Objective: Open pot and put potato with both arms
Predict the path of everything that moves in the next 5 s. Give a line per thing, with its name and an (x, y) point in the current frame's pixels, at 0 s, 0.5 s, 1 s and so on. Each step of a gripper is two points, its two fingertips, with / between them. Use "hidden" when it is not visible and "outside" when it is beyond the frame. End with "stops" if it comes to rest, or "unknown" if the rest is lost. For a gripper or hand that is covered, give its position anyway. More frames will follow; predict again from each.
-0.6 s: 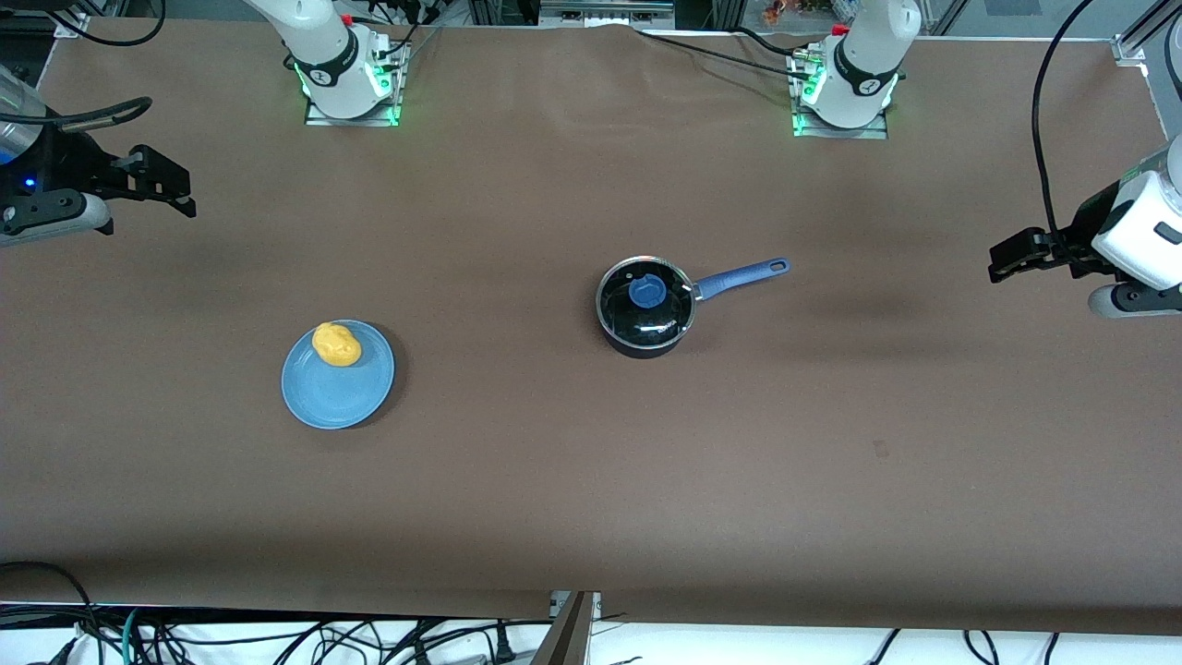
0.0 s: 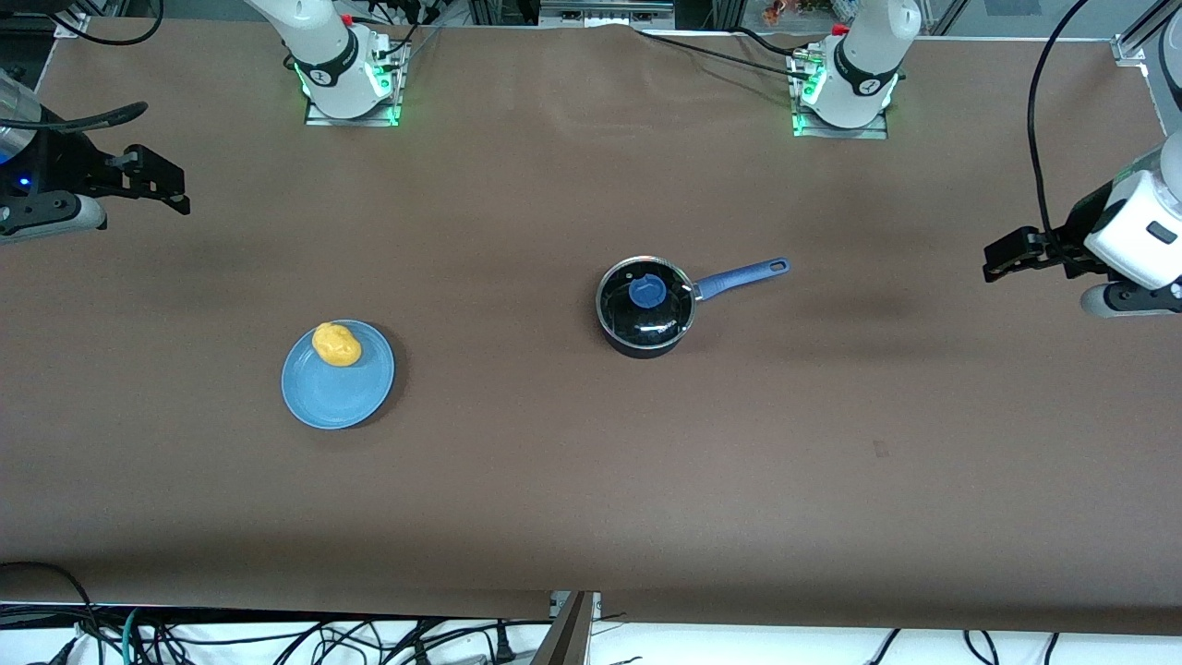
glass lid with blue knob: (646, 301) (646, 301) (646, 301) (646, 301) (646, 301) (646, 301) (646, 301) (646, 301) (689, 328) (808, 350) (916, 358)
robot's left gripper: (987, 274)/(1062, 270) (834, 274)/(902, 267) (659, 308)/(718, 302) (625, 303)/(679, 302) (620, 288)/(672, 289) (620, 287)/(671, 287) (627, 288)/(659, 288) (628, 290)/(658, 289) (668, 313)/(700, 311) (802, 342)/(832, 344) (906, 349)/(933, 355)
robot's right gripper: (108, 222)/(184, 208) (106, 221)/(181, 208) (108, 220)/(183, 206) (108, 220)/(183, 206) (111, 220)/(186, 206) (113, 222)/(188, 208) (128, 236)/(200, 222) (155, 256)/(223, 242) (215, 303)/(271, 283) (292, 359)/(333, 327) (309, 375)/(344, 338)

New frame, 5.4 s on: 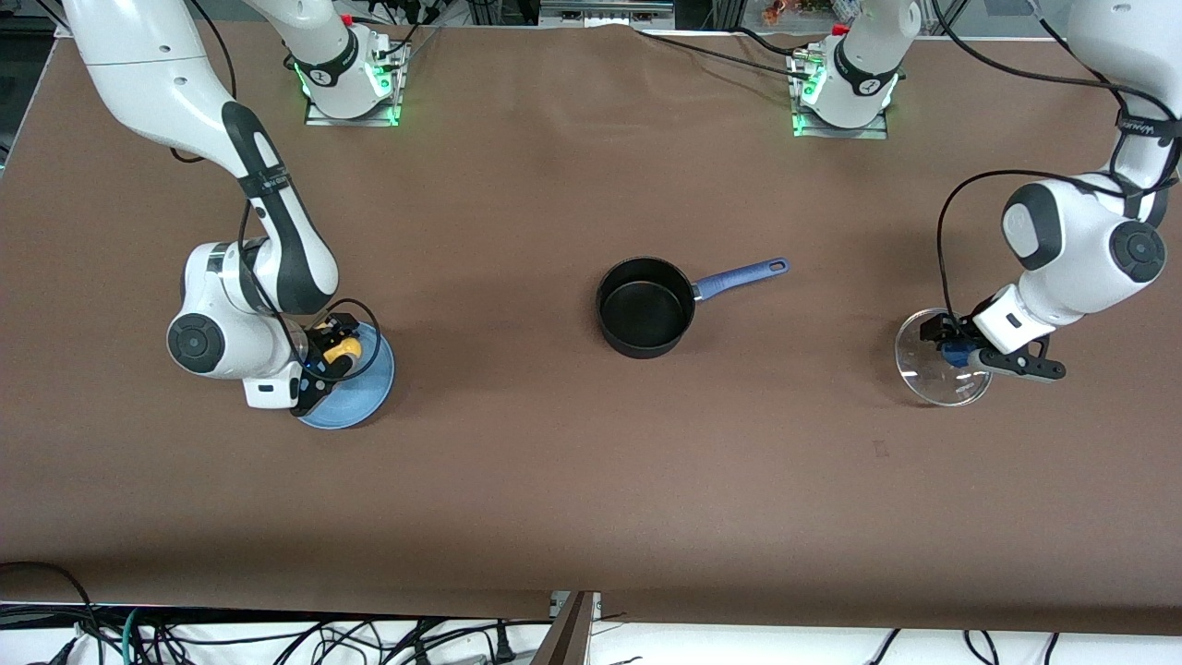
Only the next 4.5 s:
yellow potato: (336, 344) (336, 347) (361, 340) (498, 316) (640, 290) stops
robot's left gripper: (933, 348)/(958, 353) (918, 351)/(950, 357) (941, 340)/(991, 350) (986, 305)/(1046, 308) (1037, 262)/(1110, 259) (1015, 268)/(1087, 267) stops
robot's right gripper: (319, 369)/(353, 334) (322, 362)/(346, 340) (349, 348)/(375, 331) (493, 311)/(527, 307) (637, 289)/(669, 293) (628, 303)/(674, 311) (475, 328)/(528, 342) (293, 265)/(354, 273) (184, 190)/(250, 195) (146, 196)/(215, 194)

